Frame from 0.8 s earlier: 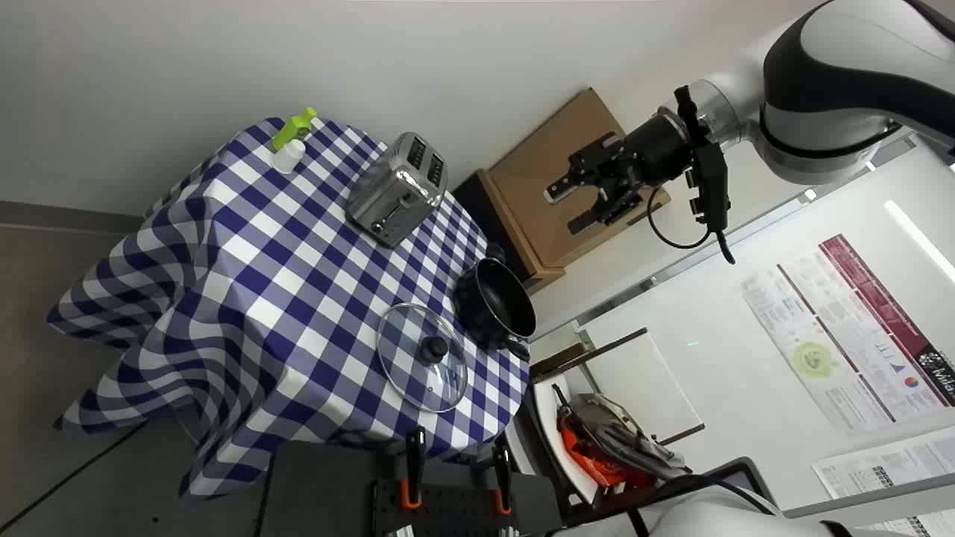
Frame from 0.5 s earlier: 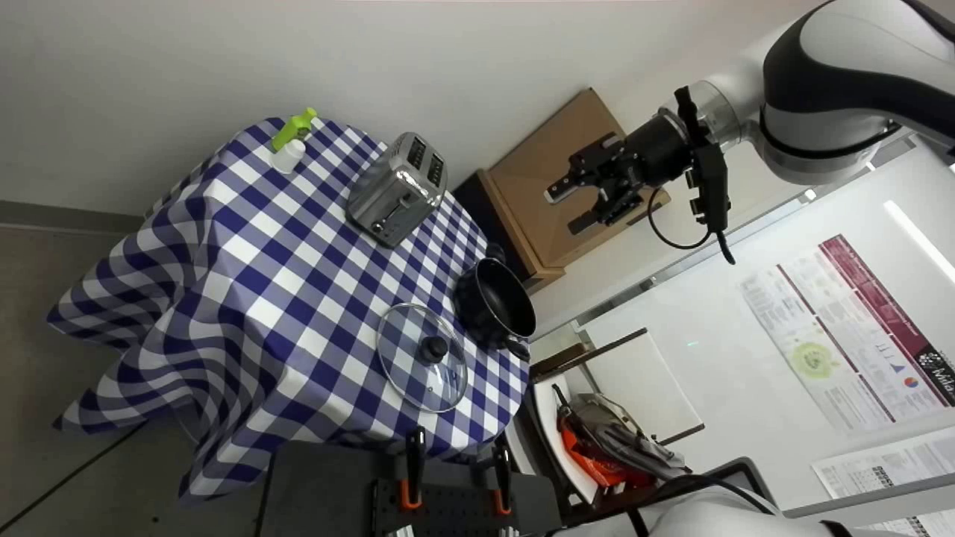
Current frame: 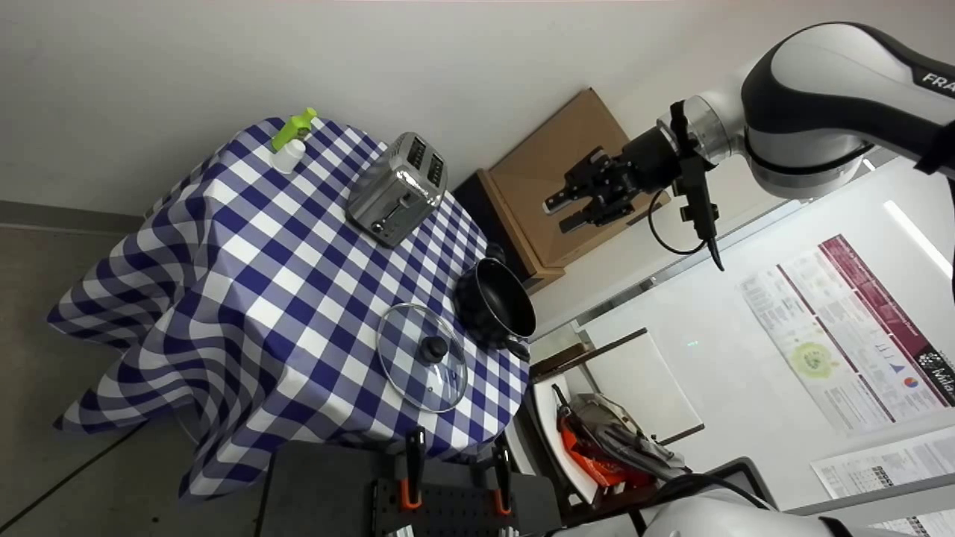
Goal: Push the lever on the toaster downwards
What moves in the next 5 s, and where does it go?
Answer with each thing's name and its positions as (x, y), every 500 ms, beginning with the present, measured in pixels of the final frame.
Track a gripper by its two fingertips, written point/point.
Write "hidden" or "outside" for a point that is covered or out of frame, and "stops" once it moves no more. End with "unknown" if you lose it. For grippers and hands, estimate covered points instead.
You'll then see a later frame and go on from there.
toaster lever: (406, 200) (406, 200) (406, 200) (406, 200) (406, 200) (399, 206) (392, 212) (389, 215) stops
gripper: (562, 228)/(546, 210) (527, 200)/(524, 199) (480, 196)/(479, 196) (452, 197)/(452, 197) (427, 201)/(426, 201) (406, 206)/(406, 206) (388, 211)/(387, 211) (384, 215)/(384, 214) (387, 215)/(386, 215) (447, 225)/(446, 224) (506, 244)/(487, 231)

